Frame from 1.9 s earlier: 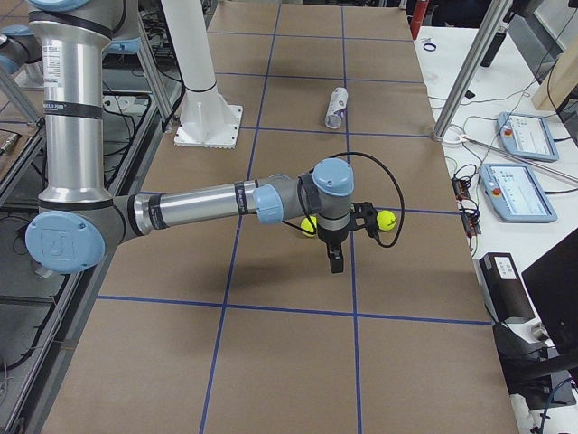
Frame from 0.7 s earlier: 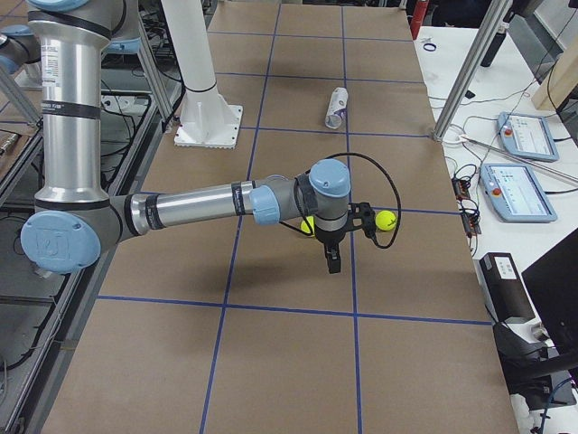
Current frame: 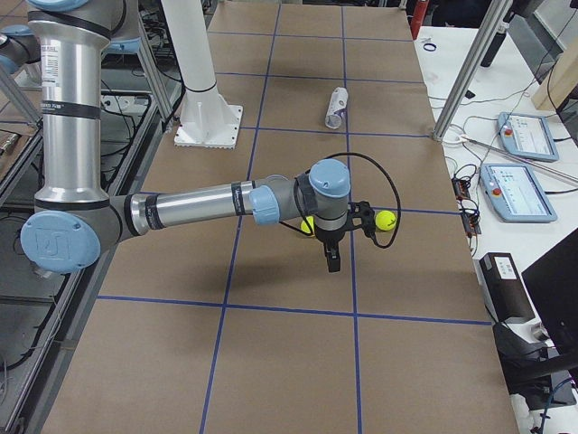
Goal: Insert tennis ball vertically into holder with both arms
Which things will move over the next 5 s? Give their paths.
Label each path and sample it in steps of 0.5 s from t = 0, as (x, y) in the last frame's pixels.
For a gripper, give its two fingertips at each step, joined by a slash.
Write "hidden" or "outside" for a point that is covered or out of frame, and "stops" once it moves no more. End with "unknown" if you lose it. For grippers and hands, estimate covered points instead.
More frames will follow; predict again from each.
robot's left gripper: outside/(333, 3) outside/(338, 4) (346, 7)/(338, 13) (347, 34)/(335, 39) (340, 64)/(323, 70) (343, 89)/(323, 94) (344, 102)/(324, 107) (345, 111)/(326, 116) (341, 117)/(322, 121) stops

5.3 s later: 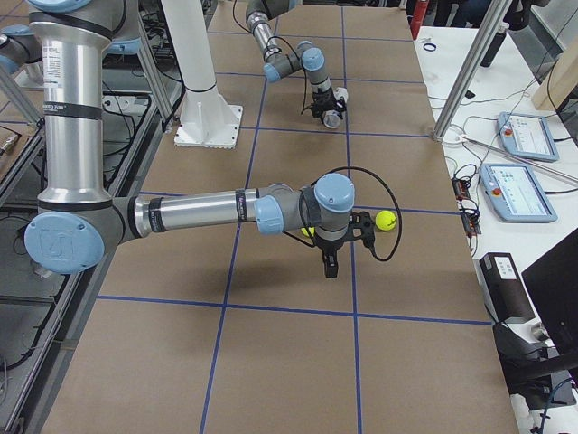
clear tennis ball can: (336, 108) (342, 106) (349, 104) (353, 102) (351, 100) (345, 101) (338, 104) (334, 106) stops
robot's left gripper: (341, 120)/(325, 123) (346, 119)/(330, 124) (360, 107)/(345, 116) (365, 92)/(351, 102) (365, 84)/(352, 92) (358, 82)/(345, 88) (349, 86)/(337, 90) stops
robot's right gripper: (325, 244)/(329, 273) (326, 243)/(330, 272) (325, 242)/(330, 271) (326, 240)/(330, 269) (327, 235)/(332, 263) (325, 217)/(332, 245) (326, 202)/(333, 228) (319, 202)/(325, 226) (309, 208)/(314, 230) (305, 213)/(310, 233) (306, 215)/(311, 235)

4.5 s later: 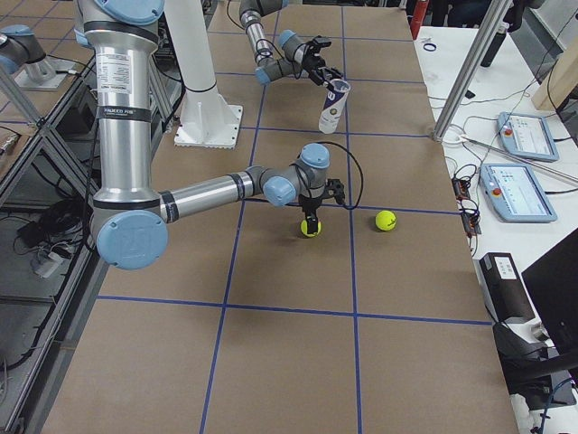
yellow tennis ball: (311, 226) (311, 226) (313, 217) (317, 203) (321, 189) (326, 161) (330, 130) (335, 100) (335, 90) stops
robot's right gripper: (305, 213)/(310, 233) (306, 215)/(311, 235) (308, 217)/(312, 233) (312, 203)/(315, 217) (319, 183)/(322, 197) (327, 158)/(329, 173) (334, 116)/(333, 129) (335, 91)/(332, 105) (334, 81)/(331, 94) stops

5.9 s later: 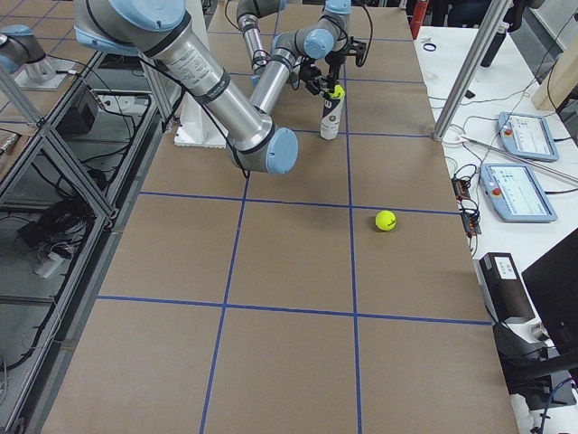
yellow tennis ball: (336, 92) (334, 106) (333, 120) (331, 130) (331, 130) (331, 130) (331, 130) (331, 130) (331, 130) hidden hidden
yellow tennis ball: (386, 220) (386, 220) (386, 220) (386, 220) (386, 220) (386, 220) (386, 220) (386, 220) (386, 220) (386, 210) (386, 191)
robot's right gripper: (335, 80)/(332, 94) (336, 78)/(332, 94) (336, 78)/(331, 94) (344, 88)/(339, 105) (370, 130)/(367, 147) (399, 178)/(396, 197) (393, 198)/(392, 216) (384, 206)/(384, 223) (384, 212)/(385, 227) (385, 215)/(385, 226) (388, 198)/(388, 210)

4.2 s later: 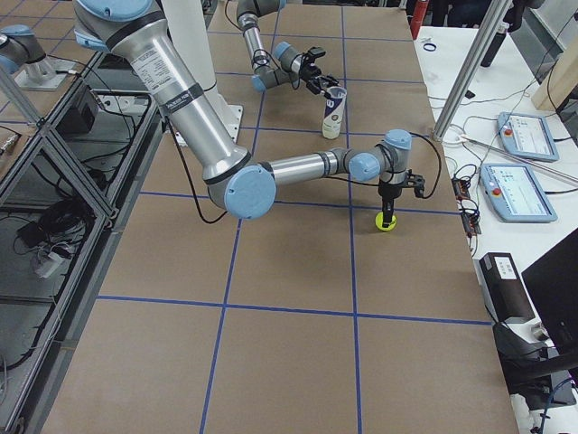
yellow tennis ball: (386, 220) (386, 201) (384, 180) (365, 140) (346, 99) (337, 83) (336, 83) (336, 90) (334, 102) (333, 114) hidden
robot's right gripper: (385, 213)/(385, 227) (385, 214)/(386, 225) (384, 173)/(384, 185) (361, 116)/(356, 128) (343, 83)/(338, 96) (336, 76)/(332, 89) (335, 77)/(330, 89) (338, 79)/(333, 91) (340, 77)/(333, 94) (341, 77)/(334, 95) (345, 82)/(338, 100)

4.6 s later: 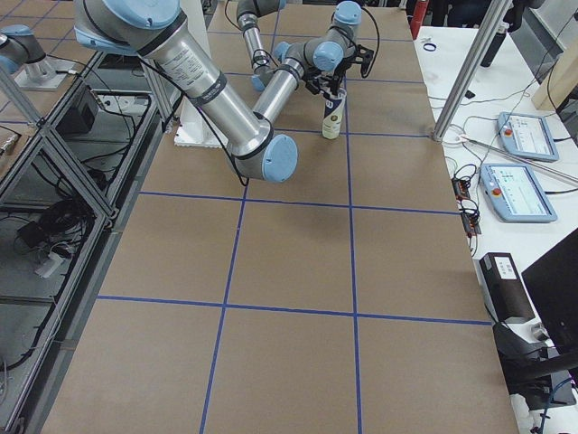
robot's left gripper: (342, 92)/(330, 97) (338, 78)/(324, 82) (330, 51)/(317, 56) (350, 36)/(341, 45) (366, 25)/(364, 37) (358, 15)/(359, 24) (344, 13)/(346, 19) (332, 9)/(335, 15) (325, 6)/(326, 13) (324, 2)/(326, 9) (324, 0)/(326, 7)
robot's right gripper: (342, 78)/(335, 96) (347, 84)/(339, 102) (358, 110)/(352, 129) (370, 146)/(368, 167) (379, 173)/(379, 196) (384, 191)/(386, 214) (384, 202)/(388, 227) (370, 236)/(375, 263) (360, 251)/(366, 280) stops

